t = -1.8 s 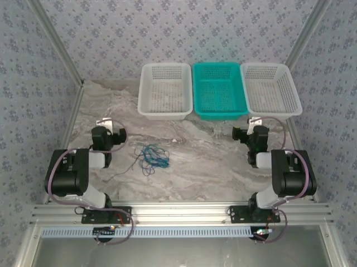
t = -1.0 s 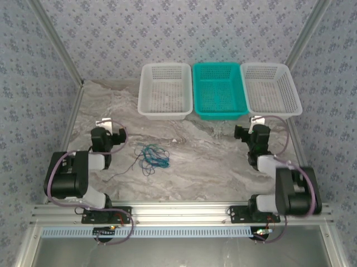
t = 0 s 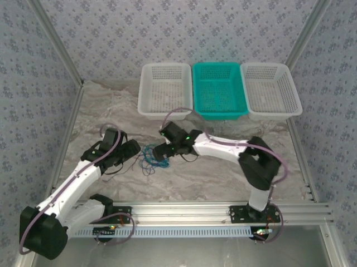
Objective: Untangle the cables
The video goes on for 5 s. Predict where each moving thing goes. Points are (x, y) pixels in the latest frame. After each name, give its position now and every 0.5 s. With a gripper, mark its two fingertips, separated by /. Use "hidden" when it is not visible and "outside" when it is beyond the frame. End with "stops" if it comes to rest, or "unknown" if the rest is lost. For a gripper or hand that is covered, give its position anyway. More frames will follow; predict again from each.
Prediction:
thin black cable: (139, 161) (141, 156) (146, 149) (151, 143) (156, 140) (160, 138) (163, 136) (166, 137) (166, 141) (165, 144) (164, 143)
thin black cable: (151, 159) (152, 156) (155, 151) (158, 146) (163, 142) (168, 139) (170, 137) (174, 141) (174, 147) (172, 151) (171, 152)
thin blue cable: (153, 160) (153, 158) (157, 152) (161, 146) (167, 143) (172, 140) (174, 138) (177, 142) (175, 147) (169, 150) (165, 150)
thin blue cable: (156, 157) (157, 156) (161, 151) (164, 146) (170, 142) (176, 139) (178, 137) (180, 141) (176, 146) (168, 149) (162, 148)
thin teal cable: (156, 156) (158, 155) (162, 149) (165, 143) (171, 139) (177, 136) (179, 134) (180, 138) (175, 143) (166, 146) (160, 146)
robot's left gripper: (124, 156)/(136, 147) (117, 155)/(132, 144) (127, 162)/(136, 145) (141, 152)/(142, 135) (149, 139)/(146, 123) (136, 127)/(142, 114) (150, 133)/(156, 128) (154, 134)/(155, 134) (147, 119)/(148, 119) (158, 123)/(158, 123) (155, 113)/(155, 113)
robot's right gripper: (158, 154)/(175, 146) (161, 157)/(161, 157) (169, 145)/(170, 145) (168, 146)/(169, 146) (169, 147)/(169, 147) (178, 141)/(178, 141) (181, 140)/(181, 140) (182, 139)/(182, 139) (189, 164)/(195, 161) (174, 150)/(183, 142) (157, 141)/(161, 137)

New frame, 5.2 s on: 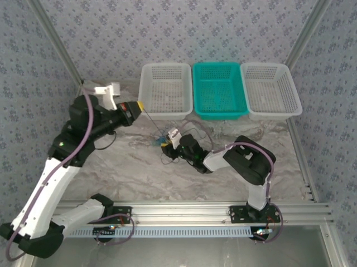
thin black cable: (165, 138) (166, 135) (167, 142) (163, 144) (159, 146) (157, 148) (160, 149) (164, 146) (170, 134) (171, 134) (173, 133)
thin black cable: (171, 147) (181, 154) (181, 158) (178, 162) (175, 165) (172, 168) (172, 167) (172, 162) (168, 145) (169, 147) (174, 151)
thin blue cable: (165, 144) (178, 149) (182, 159) (178, 162) (174, 165) (171, 168) (171, 166) (170, 161) (166, 145) (167, 145) (165, 140)
thin blue cable: (163, 142) (178, 149) (184, 158) (179, 161) (175, 164) (172, 167) (172, 165) (171, 160) (167, 147) (167, 147) (165, 142)
thin teal cable: (162, 141) (175, 146) (181, 155) (176, 158) (171, 162) (167, 164) (168, 162) (168, 156) (166, 140) (165, 140) (160, 136)
robot's left gripper: (141, 104)/(141, 104) (130, 97)/(131, 97) (143, 103)/(144, 102) (123, 92)/(124, 92) (102, 86)/(103, 86) (140, 97)/(140, 97) (148, 98)/(148, 98) (137, 103)/(146, 101) (155, 149)/(164, 145) (158, 138)/(166, 137) (141, 137)/(142, 137)
robot's right gripper: (163, 144)/(167, 141) (172, 152)/(184, 143) (155, 137)/(167, 124) (165, 152)/(169, 148) (174, 160)/(181, 154) (161, 141)/(175, 126) (147, 137)/(153, 130) (155, 125)/(155, 124) (164, 115)/(164, 115) (163, 118)/(163, 118) (191, 112)/(191, 112)

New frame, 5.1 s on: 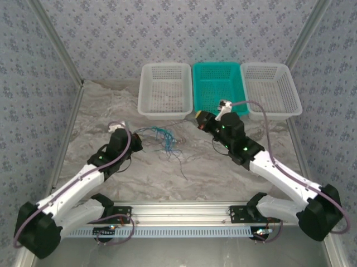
thin black cable: (174, 132) (187, 136) (204, 136) (228, 136) (273, 132) (257, 119) (190, 82) (193, 73) (188, 70) (176, 75) (167, 103)
thin black cable: (175, 151) (180, 152) (166, 148) (152, 147) (142, 150) (160, 148) (165, 143) stops
thin blue cable: (165, 139) (165, 142) (150, 143) (135, 147) (122, 149) (139, 145) (139, 139) stops
thin blue cable: (165, 141) (166, 143) (152, 144) (138, 148) (125, 151) (141, 149) (139, 144) stops
thin teal cable: (160, 135) (157, 139) (143, 142) (130, 146) (118, 147) (136, 141) (138, 136) stops
robot's left gripper: (137, 137)/(137, 137) (130, 143)/(131, 143) (113, 148)/(113, 148) (101, 150)/(101, 150) (96, 146)/(96, 145) (123, 140)/(126, 138) (118, 140)/(131, 136) (128, 137)/(141, 135) (128, 138)/(142, 135) (126, 137)/(140, 135) (126, 137)/(140, 134)
robot's right gripper: (199, 113)/(199, 113) (234, 124)/(234, 124) (260, 133)/(260, 133) (275, 122)/(275, 122) (281, 115)/(281, 115) (266, 68)/(266, 68) (234, 4)/(234, 4) (177, 36)/(177, 36) (178, 33)/(178, 33) (172, 4)/(172, 4) (162, 59)/(162, 59)

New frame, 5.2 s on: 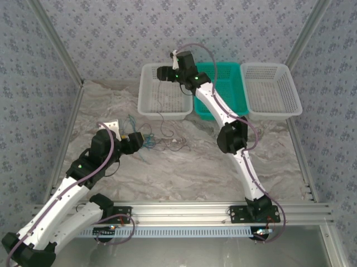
thin black cable: (163, 114) (167, 108) (170, 102) (169, 98) (164, 97) (159, 84) (162, 71) (152, 73) (148, 86) (152, 95) (152, 95)
robot's left gripper: (126, 137)/(140, 134) (128, 138)/(142, 135) (127, 138)/(141, 135) (126, 138)/(140, 134) (126, 138)/(140, 134) (124, 138)/(138, 135) (123, 138)/(137, 135) (123, 138)/(138, 134) (123, 138)/(138, 134) (112, 127)/(128, 119) (121, 104)/(127, 100)
robot's right gripper: (160, 71)/(172, 71) (171, 71)/(188, 79) (157, 125)/(175, 123) (156, 128)/(165, 126) (160, 111)/(161, 111) (146, 67)/(146, 67) (143, 23)/(143, 23) (154, 20)/(155, 20) (165, 74)/(171, 73) (173, 55)/(189, 56) (185, 96)/(201, 95)

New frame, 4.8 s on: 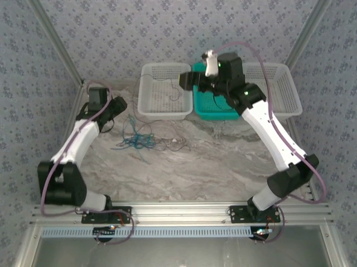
thin black cable: (152, 95) (152, 95) (152, 90) (152, 83) (173, 87) (168, 95) stops
thin blue cable: (139, 144) (139, 144) (139, 144) (139, 144) (139, 144) (139, 144) (139, 144) (139, 144) (139, 144) (140, 144) (147, 143)
thin teal cable: (138, 136) (138, 136) (138, 136) (138, 136) (138, 136) (138, 136) (138, 136) (138, 136) (138, 136) (138, 136) (145, 135)
robot's left gripper: (113, 110)/(122, 104) (127, 104)/(133, 99) (133, 103)/(134, 103) (141, 61)/(142, 61) (160, 71)/(167, 69) (133, 77)/(144, 74) (113, 128)/(121, 123) (120, 126)/(125, 123) (124, 121)/(128, 119) (125, 124)/(126, 124) (141, 106)/(142, 106)
robot's right gripper: (181, 77)/(197, 77) (192, 101)/(207, 100) (194, 100)/(210, 100) (195, 100)/(212, 101) (198, 102)/(215, 103) (194, 105)/(211, 106) (172, 122)/(189, 120) (175, 119)/(193, 116) (175, 119)/(193, 116) (175, 119)/(193, 117) (158, 121)/(175, 115)

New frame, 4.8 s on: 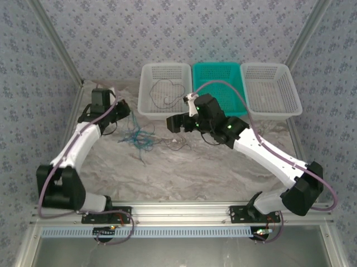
thin black cable: (164, 142) (162, 142) (168, 144) (175, 147) (181, 148) (190, 145) (199, 142) (206, 139) (200, 136) (178, 137) (173, 138)
thin blue cable: (139, 134) (154, 135) (162, 136) (170, 136) (177, 135) (184, 127) (191, 120) (196, 113) (210, 103) (230, 67) (220, 61)
thin blue cable: (141, 142) (156, 144) (162, 147) (169, 150) (177, 151) (188, 147) (200, 142) (210, 137) (193, 135) (165, 143) (157, 149)
thin teal cable: (138, 134) (155, 137) (163, 141) (170, 144) (178, 145) (189, 142) (200, 138) (208, 133) (190, 128) (156, 137) (149, 142)
robot's left gripper: (128, 109)/(128, 109) (150, 106)/(150, 105) (141, 108)/(148, 106) (140, 127)/(151, 124) (175, 138)/(180, 136) (165, 146)/(167, 146) (178, 130)/(191, 141) (201, 132)/(208, 138) (183, 133)/(184, 133) (151, 152)/(157, 152) (139, 147)/(156, 147)
robot's right gripper: (169, 121)/(186, 117) (147, 119)/(157, 113) (147, 118)/(147, 118) (153, 101)/(153, 101) (154, 103)/(154, 103) (181, 84)/(181, 84) (181, 80)/(181, 80) (180, 79)/(180, 79) (220, 68)/(221, 68) (250, 1)/(250, 1) outside

